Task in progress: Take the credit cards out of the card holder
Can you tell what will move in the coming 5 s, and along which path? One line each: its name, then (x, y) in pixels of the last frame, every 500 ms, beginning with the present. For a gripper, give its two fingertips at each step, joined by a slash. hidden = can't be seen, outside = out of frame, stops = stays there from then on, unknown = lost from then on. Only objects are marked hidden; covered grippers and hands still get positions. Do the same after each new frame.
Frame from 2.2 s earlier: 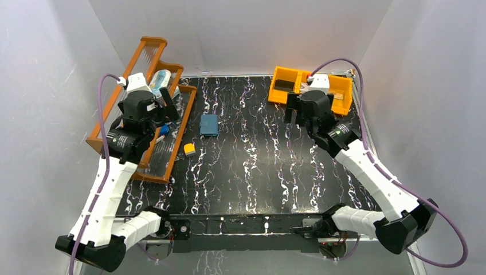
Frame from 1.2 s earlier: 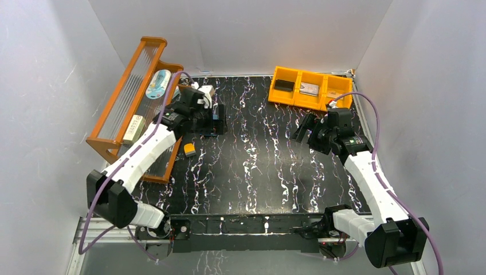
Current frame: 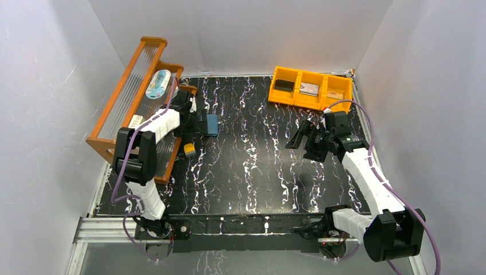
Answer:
orange three-compartment bin: (311, 90) (311, 90) (311, 90) (311, 90) (310, 91) (310, 92) (298, 106) (282, 119) (275, 123) stops
left gripper: (204, 134)/(194, 137) (201, 136)/(192, 137) (198, 136)/(189, 137) (195, 136)/(186, 137) (192, 145)/(182, 146) (192, 157)/(182, 158) (192, 159)/(183, 161) (192, 159)/(182, 160) (192, 155)/(183, 157) (202, 132)/(193, 134) (206, 128)/(197, 130)
right gripper: (287, 147)/(305, 157) (286, 149)/(304, 158) (288, 126)/(303, 133) (291, 103)/(301, 106) (290, 94)/(298, 97) (287, 97)/(295, 99) (270, 114)/(278, 115) (251, 128)/(260, 128) (245, 126)/(254, 128) (255, 126)/(265, 129) (261, 137)/(272, 139)

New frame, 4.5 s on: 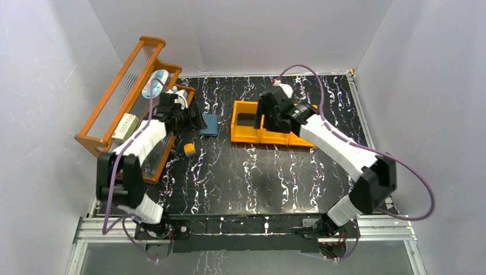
blue card holder: (209, 125) (209, 125) (209, 132) (211, 147) (212, 152) (212, 152) (213, 153) (215, 154) (219, 168) (232, 179) (237, 182)
left gripper: (204, 128)/(194, 131) (206, 128)/(197, 130) (207, 134)/(198, 135) (205, 149)/(196, 149) (209, 156)/(200, 157) (210, 153)/(201, 155) (209, 149)/(200, 150) (208, 148)/(201, 149) (219, 160)/(213, 160) (239, 175)/(234, 173) (253, 184)/(247, 181)
right gripper: (257, 128)/(267, 130) (261, 138)/(273, 140) (265, 146)/(277, 149) (266, 154)/(278, 157) (262, 162)/(277, 168) (260, 165)/(276, 172) (260, 166)/(276, 173) (260, 166)/(276, 173) (264, 164)/(280, 171) (277, 161)/(290, 169) (286, 161)/(298, 170)

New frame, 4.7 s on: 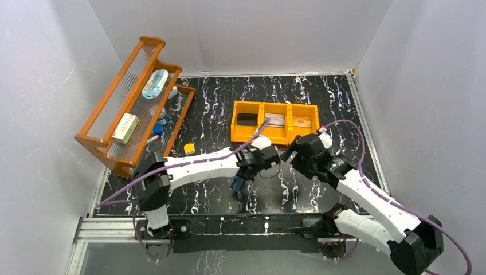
left gripper: (248, 179)/(241, 177) (255, 186)/(249, 183) (263, 193)/(257, 189) (259, 195)/(253, 192) (232, 186)/(224, 185) (225, 186)/(217, 186) (227, 187)/(219, 187) (228, 186)/(220, 186) (229, 186)/(221, 186) (229, 187)/(222, 187) (228, 190)/(222, 189)
right gripper: (283, 160)/(295, 169) (288, 161)/(299, 171) (293, 163)/(304, 174) (288, 167)/(300, 177) (262, 176)/(276, 181) (248, 182)/(261, 186) (243, 183)/(254, 186) (239, 182)/(249, 185) (236, 181)/(245, 183) stops

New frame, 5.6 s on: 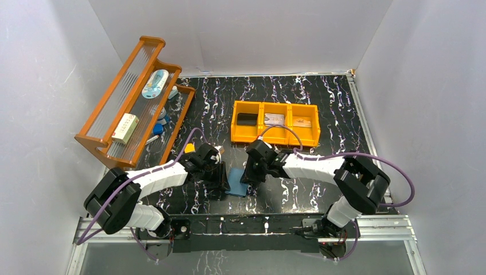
left gripper: (228, 191)/(221, 190) (227, 191)/(221, 190) (227, 191)/(221, 190) (226, 191)/(220, 191) (227, 190)/(219, 190) (234, 183)/(225, 182) (237, 185)/(229, 184) (239, 188)/(232, 187) stops

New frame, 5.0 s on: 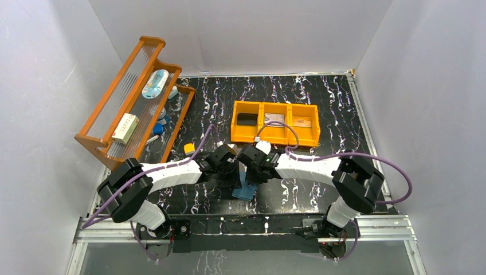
left gripper: (239, 188)/(232, 188) (242, 188)/(234, 188) (244, 188)/(235, 188) (241, 195)/(233, 195) stops
right gripper: (247, 182)/(253, 184) (254, 191)/(260, 193) (259, 196)/(265, 199) (257, 184)/(263, 187) (248, 184)/(257, 188) (249, 185)/(255, 189) (248, 186)/(254, 190) (250, 187)/(255, 190) (252, 187)/(257, 190) (260, 186)/(264, 188) (261, 186)/(265, 188)

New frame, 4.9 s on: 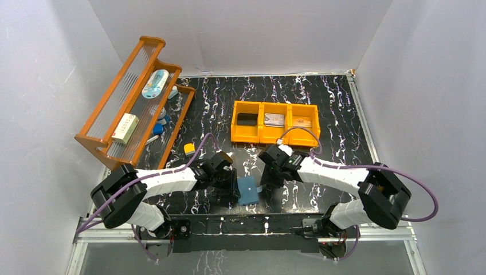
blue card holder: (248, 191) (247, 189) (247, 187) (232, 187) (232, 187) (236, 187) (252, 187) (245, 184) (245, 184) (247, 187) (250, 188)
left gripper: (238, 198)/(231, 198) (235, 193)/(227, 193) (231, 189)/(222, 189) (215, 183)/(205, 185) (214, 182)/(204, 185) (219, 183)/(208, 185) (232, 186)/(222, 186) (231, 181)/(221, 181) (231, 181)/(222, 181) (242, 183)/(233, 182) (252, 186)/(243, 184)
right gripper: (261, 186)/(265, 188) (259, 183)/(263, 185) (257, 180)/(261, 182) (238, 178)/(243, 179) (236, 175)/(240, 176) (250, 178)/(253, 180) (266, 190)/(270, 192) (256, 176)/(261, 178) (252, 175)/(257, 177) (261, 186)/(265, 189) (266, 191)/(270, 194)

